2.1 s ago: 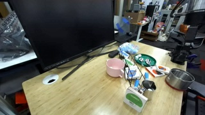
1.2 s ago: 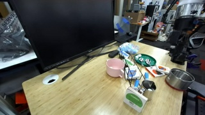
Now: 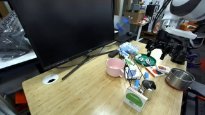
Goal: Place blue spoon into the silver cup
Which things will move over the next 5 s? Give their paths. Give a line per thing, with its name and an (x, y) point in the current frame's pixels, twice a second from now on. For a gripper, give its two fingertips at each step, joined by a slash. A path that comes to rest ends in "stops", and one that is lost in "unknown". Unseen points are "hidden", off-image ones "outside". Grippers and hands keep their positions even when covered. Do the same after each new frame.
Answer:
blue-handled spoon: (147, 80) (147, 80) (147, 80) (147, 80) (147, 80) (147, 80) (147, 80) (147, 81) (148, 81) (149, 79) (152, 75)
gripper: (161, 59)/(148, 57) (158, 66)/(145, 63) (159, 68)/(146, 65) (161, 76)/(147, 73) (157, 76)/(144, 72) (153, 75)/(141, 71) (151, 75)/(139, 71) (151, 75)/(143, 73) (151, 75)/(147, 74) (149, 74)/(146, 73) (153, 69)/(149, 68)

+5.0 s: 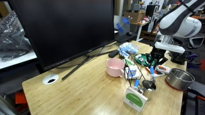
blue-handled spoon: (152, 75) (153, 69) (153, 67) (151, 66) (148, 65) (148, 66) (147, 67) (147, 78) (146, 87) (147, 62) (146, 57)
gripper: (153, 69)/(149, 68) (154, 62)/(150, 61) (153, 59)/(150, 59) (148, 47)/(145, 46) (146, 50)/(142, 50) (145, 55)/(142, 55) (145, 56)/(141, 56) (144, 65)/(140, 65) (145, 74)/(141, 74) (148, 49)/(144, 48) (149, 46)/(145, 45)

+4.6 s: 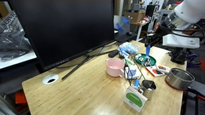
blue-handled spoon: (147, 56) (146, 58) (145, 64) (146, 71) (148, 72) (148, 72) (147, 73) (145, 76) (145, 78) (146, 80) (148, 85)
gripper: (149, 46)/(145, 46) (148, 46)/(144, 46) (146, 53)/(142, 53) (145, 62)/(141, 62) (146, 60)/(143, 60) (145, 61)/(142, 61) (143, 61)/(140, 62) (140, 64)/(137, 66) (139, 66)/(137, 67) (141, 68)/(138, 71) (144, 66)/(136, 72)

